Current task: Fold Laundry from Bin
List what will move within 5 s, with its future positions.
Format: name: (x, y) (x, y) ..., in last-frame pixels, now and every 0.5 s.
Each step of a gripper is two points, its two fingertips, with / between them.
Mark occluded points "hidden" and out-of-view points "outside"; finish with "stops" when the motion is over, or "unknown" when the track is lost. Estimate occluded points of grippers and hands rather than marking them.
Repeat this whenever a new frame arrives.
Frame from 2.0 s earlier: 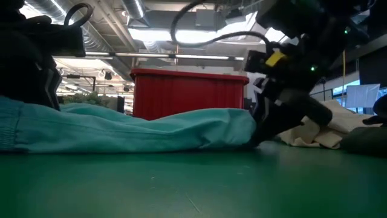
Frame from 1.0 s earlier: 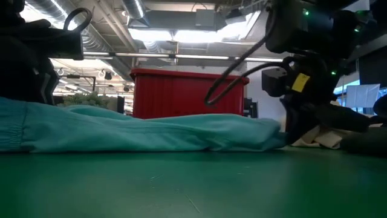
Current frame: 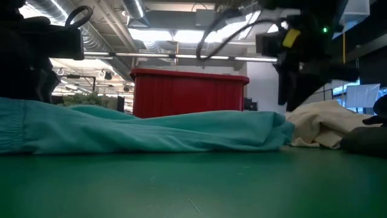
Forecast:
teal shorts with mesh lining: (137, 130) (126, 126) (126, 127) (126, 127) (126, 127) (125, 127) (110, 126) (124, 120) stops
left gripper: (51, 128)/(57, 126) (71, 92)/(79, 87) (81, 91)/(88, 85) (94, 85)/(98, 82) (93, 101)/(97, 100) (75, 130)/(84, 129) (64, 134)/(73, 132) (49, 129)/(58, 127) (51, 114)/(63, 112) (51, 94)/(65, 92) (46, 96)/(61, 93)
right gripper: (289, 112)/(281, 105) (259, 90)/(254, 86) (261, 107)/(257, 104) (275, 107)/(270, 102) (280, 122)/(275, 118) (285, 156)/(280, 152) (262, 149)/(258, 145) (251, 138)/(247, 135) (271, 131)/(265, 125) (253, 76)/(248, 69) (252, 88)/(211, 65)

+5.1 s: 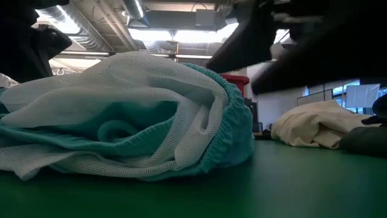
teal shorts with mesh lining: (127, 120) (126, 118) (125, 112) (124, 102) (123, 99) (121, 102) (121, 102) (123, 106) (128, 111) (135, 113) (141, 116)
left gripper: (45, 97)/(60, 94) (51, 94)/(65, 90) (61, 78)/(69, 75) (73, 43)/(82, 38) (81, 30)/(98, 24) (83, 50)/(98, 45) (78, 52)/(93, 47) (84, 64)/(95, 57) (98, 91)/(105, 83) (111, 123)/(117, 116) (123, 142)/(128, 135)
right gripper: (253, 91)/(206, 66) (209, 160)/(197, 85) (177, 143)/(192, 99) (164, 108)/(178, 84) (153, 84)/(166, 68) (148, 88)/(160, 73) (147, 88)/(160, 73) (143, 86)/(155, 71) (142, 89)/(153, 73) (146, 95)/(156, 78) (155, 96)/(160, 77)

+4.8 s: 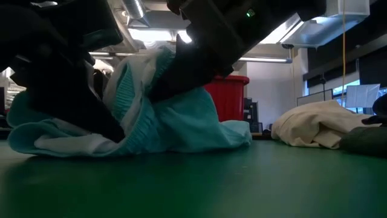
teal shorts with mesh lining: (139, 115) (144, 116) (148, 117) (151, 119) (150, 120) (153, 121) (162, 124) (148, 115) (153, 85) (161, 84) (159, 84)
left gripper: (120, 143)/(125, 136) (129, 142)/(134, 134) (138, 140)/(143, 131) (145, 139)/(150, 131) (146, 140)/(151, 131) (143, 120)/(148, 113) (132, 51)/(138, 47) (118, 50)/(133, 44) outside (27, 21)/(33, 15) outside
right gripper: (149, 99)/(157, 82) (165, 92)/(164, 71) (180, 85)/(172, 59) (190, 105)/(178, 67) (185, 147)/(181, 99) (178, 129)/(185, 108) (196, 134)/(202, 114) (200, 110)/(210, 85) (216, 28)/(229, 17) (223, 9)/(235, 3) (224, 8)/(236, 3)

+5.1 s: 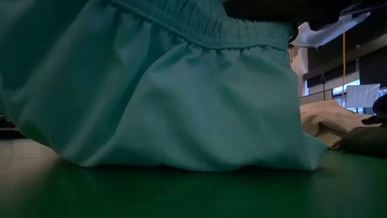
teal shorts with mesh lining: (158, 84) (155, 80) (163, 97) (191, 124) (194, 125) (197, 126) (203, 127) (200, 128) stops
left gripper: outside outside (89, 28)/(93, 24) (120, 48)/(124, 44) (120, 59)/(124, 55) (120, 70)/(125, 66) (125, 82)/(129, 78) (116, 80)/(121, 76) (115, 73)/(120, 68) (115, 54)/(120, 48) (106, 51)/(112, 45)
right gripper: (224, 8)/(236, 3) (222, 5)/(234, 3) (212, 40)/(223, 33) (219, 102)/(224, 96) (220, 87)/(221, 80) (220, 72)/(218, 64) (237, 120)/(233, 115) (247, 123)/(239, 117) (240, 117)/(234, 111) (231, 73)/(227, 68) (255, 52)/(251, 46)

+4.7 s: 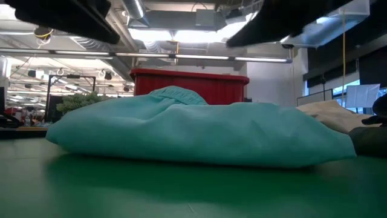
teal shorts with mesh lining: (198, 131) (198, 131) (198, 131) (197, 131) (194, 130) (191, 128) (192, 126) (195, 123) stops
left gripper: (114, 44)/(120, 38) (101, 56)/(107, 49) (94, 70)/(101, 61) (98, 89)/(113, 80) (99, 108)/(123, 98) (109, 139)/(134, 119) (133, 155)/(147, 128) (161, 132)/(168, 106) (184, 97)/(190, 71) (189, 84)/(194, 62) (186, 100)/(187, 80)
right gripper: (230, 47)/(226, 43) (271, 56)/(267, 48) (303, 63)/(298, 53) (290, 99)/(277, 74) (277, 145)/(253, 99) (255, 145)/(251, 107) (238, 128)/(255, 102) (234, 124)/(254, 99) (233, 123)/(253, 99) (230, 124)/(250, 100) (218, 113)/(239, 88)

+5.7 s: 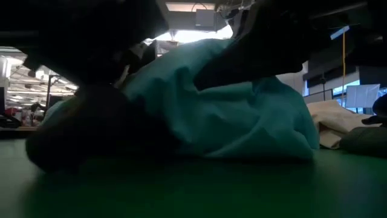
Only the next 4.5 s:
teal shorts with mesh lining: (200, 110) (200, 110) (181, 111) (165, 106) (193, 93) (221, 79) (212, 51) (203, 23) (199, 11) (197, 8)
folded dark green garment: (372, 142) (372, 142) (372, 142) (372, 142) (372, 142) (372, 142) (372, 142) (372, 142) (362, 143) (349, 145)
folded dark navy garment: (381, 112) (381, 112) (381, 112) (381, 112) (381, 112) (381, 112) (381, 112) (381, 112) (369, 108) (354, 102)
left gripper: (180, 145)/(169, 124) (190, 133)/(182, 116) (193, 124)/(187, 112) outside outside (124, 30)/(130, 21) outside outside outside outside
right gripper: (194, 85)/(216, 59) (193, 85)/(216, 59) outside (293, 34)/(273, 30) outside outside outside outside outside (342, 118)/(345, 91)

